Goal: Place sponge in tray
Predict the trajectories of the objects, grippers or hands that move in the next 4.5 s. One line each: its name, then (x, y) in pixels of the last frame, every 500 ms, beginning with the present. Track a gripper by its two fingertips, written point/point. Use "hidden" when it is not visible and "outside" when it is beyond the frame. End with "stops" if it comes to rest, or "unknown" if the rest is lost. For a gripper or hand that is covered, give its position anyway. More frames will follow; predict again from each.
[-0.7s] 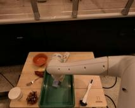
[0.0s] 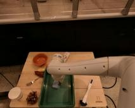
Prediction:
blue sponge: (57, 84) (58, 85) (58, 86) (59, 86) stops
robot's right gripper: (62, 83)/(57, 82) (63, 83)/(55, 82) (64, 84)/(54, 82) (65, 83)/(52, 82) stops

